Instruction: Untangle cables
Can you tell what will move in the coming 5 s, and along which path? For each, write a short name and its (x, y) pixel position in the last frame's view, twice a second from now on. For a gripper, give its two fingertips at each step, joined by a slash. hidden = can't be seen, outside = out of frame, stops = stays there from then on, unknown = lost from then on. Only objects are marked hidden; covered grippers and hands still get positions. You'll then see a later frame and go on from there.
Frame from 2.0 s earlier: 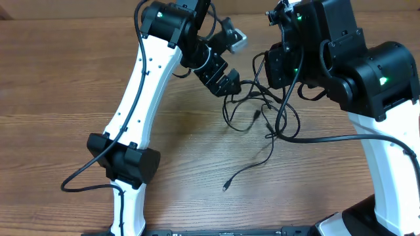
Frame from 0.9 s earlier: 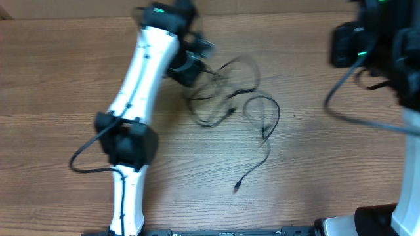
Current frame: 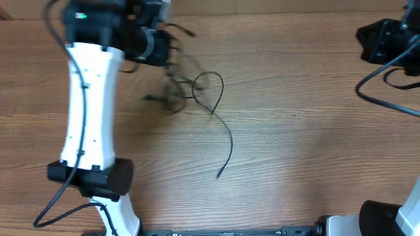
thick black USB cable: (176, 72) (217, 92) (211, 101) (213, 100) (215, 99) (215, 98) (235, 77) (269, 66) (279, 70) (282, 77) (286, 84)
thin black cable: (202, 110) (229, 113) (230, 117) (230, 117) (231, 117) (231, 117) (237, 107) (275, 103) (283, 109) (282, 118) (281, 127)
thin black USB cable: (187, 88) (223, 100) (222, 106) (223, 106) (224, 106) (224, 106) (239, 92) (272, 90) (280, 98) (280, 108) (280, 118)
robot's left gripper: (174, 57)/(174, 57) (204, 60)/(232, 69) (179, 48)/(218, 57) (171, 65)/(211, 73) (168, 63)/(208, 72) (169, 64)/(209, 73) (171, 65)/(211, 74) (168, 67)/(207, 80) (217, 34)/(242, 62) (226, 56)/(241, 70) (225, 55)/(240, 70)
robot's right gripper: (357, 34)/(357, 34) (296, 49)/(318, 47) (236, 83)/(252, 76) (222, 99)/(236, 91) (224, 69)/(239, 60) (235, 87)/(236, 86) (248, 48)/(248, 48) (282, 22)/(282, 22) (286, 47)/(286, 47) (297, 63)/(297, 63) (317, 45)/(317, 45)

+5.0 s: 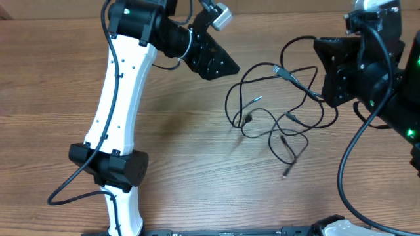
thick black USB cable: (286, 84) (289, 83) (291, 84) (292, 84) (296, 85) (303, 87) (244, 76) (202, 68) stops
thin black cable: (281, 127) (284, 126) (284, 129) (285, 131) (288, 132) (293, 133) (262, 119) (234, 105) (223, 100) (211, 94) (210, 96)
thin black USB cable: (280, 118) (284, 119) (286, 121) (288, 122) (291, 122) (297, 123) (259, 107) (229, 93) (222, 89) (215, 86) (215, 89)
robot's left gripper: (225, 55)/(240, 70) (235, 61)/(249, 78) (249, 63)/(259, 78) (249, 70)/(257, 78) (266, 62)/(274, 72) (288, 64)/(288, 65) (230, 46)/(230, 46) (104, 40)/(105, 40) (207, 33)/(207, 33) (162, 3)/(162, 3) (169, 7)/(169, 7)
robot's right gripper: (317, 45)/(317, 45) (316, 46)/(316, 46) (314, 51)/(314, 51) (314, 55)/(314, 55) (315, 57)/(315, 57) (319, 65)/(319, 65) (322, 69)/(322, 69) (411, 40)/(411, 40) (314, 51)/(315, 50) (255, 90)/(270, 78) (217, 94)/(232, 74)

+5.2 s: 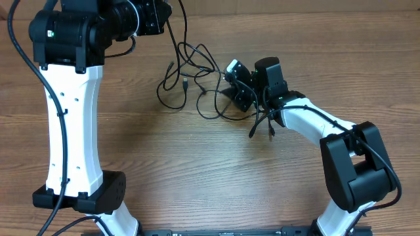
thick black USB cable: (200, 69) (210, 59) (290, 66) (374, 37) hidden hidden hidden hidden (361, 52) (356, 56) (351, 58)
thin black cable: (211, 97) (214, 84) (220, 122) stops
thin black USB cable: (217, 90) (222, 88) (241, 109) stops
robot's left gripper: (169, 12)/(170, 12) (137, 15)/(139, 15) (134, 44)/(136, 43) (151, 48)/(178, 46) (167, 37)/(199, 40) (167, 35)/(201, 39) (185, 34)/(217, 42) (214, 6)/(244, 24) (264, 16)/(278, 43) (309, 39)/(311, 70) (326, 54)/(320, 85)
robot's right gripper: (225, 90)/(228, 86) (255, 41)/(255, 41) (303, 4)/(303, 4) outside outside outside outside outside outside outside outside

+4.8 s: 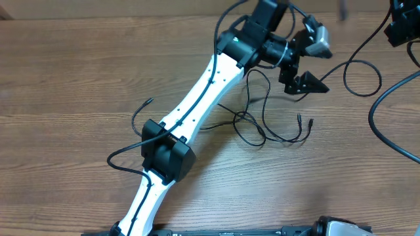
thick black USB cable: (351, 59) (350, 56) (349, 54) (324, 51) (265, 47) (255, 44) (257, 39) hidden hidden hidden (418, 109)
robot's left gripper: (330, 57)/(328, 88) (308, 42)/(302, 71) (335, 64)/(327, 93) (299, 58)/(299, 58) (206, 37)/(206, 37) (205, 33)/(205, 33) (206, 15)/(206, 15) (222, 18)/(222, 18) (188, 26)/(219, 31) (204, 27)/(237, 43) (203, 29)/(236, 45)
robot's right gripper: outside outside outside outside outside outside (269, 38)/(293, 15) (256, 39)/(256, 39) outside outside outside

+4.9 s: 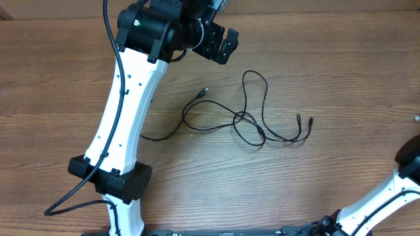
thick black USB cable: (419, 118) (417, 71) (402, 30) (407, 33) (407, 38) (404, 47) (406, 51) (394, 64) (388, 67) (372, 56) (373, 59)
robot's left gripper: (203, 29)/(236, 45) (203, 29)/(236, 45) (203, 28)/(236, 44) (202, 32)/(235, 48) (201, 35)/(233, 52) (200, 40)/(231, 58) (199, 41)/(230, 61) (199, 42)/(230, 61) (200, 42)/(230, 62) (201, 43)/(232, 62) (201, 45)/(231, 65)
robot's right gripper: outside outside outside (414, 63)/outside (395, 41)/(415, 56) (357, 4)/(379, 16) outside (364, 51)/(380, 66) (367, 49)/(370, 76) (370, 4)/(360, 32) (387, 14)/(402, 36)

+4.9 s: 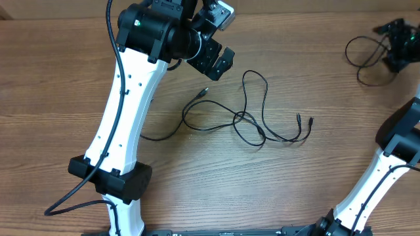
thick black USB cable: (373, 59) (373, 57) (383, 61) (393, 65) (404, 69) (398, 52) (391, 65) (381, 78) (370, 79) (358, 81) (351, 82)
robot's left gripper: (201, 45)/(231, 66) (203, 44)/(232, 64) (203, 45)/(232, 66) (204, 41)/(234, 61) (208, 28)/(238, 50) (205, 41)/(234, 62) (204, 44)/(233, 65) (205, 46)/(233, 67) (205, 48)/(233, 70) (210, 47)/(237, 69) (210, 47)/(237, 70)
robot's right gripper: (376, 29)/(385, 55) (394, 33)/(387, 64) (394, 52)/(394, 52) outside outside outside (411, 36)/(409, 67) (407, 11)/(384, 42) (390, 75)/(374, 90) (365, 70)/(358, 93) (289, 68)/(299, 93)

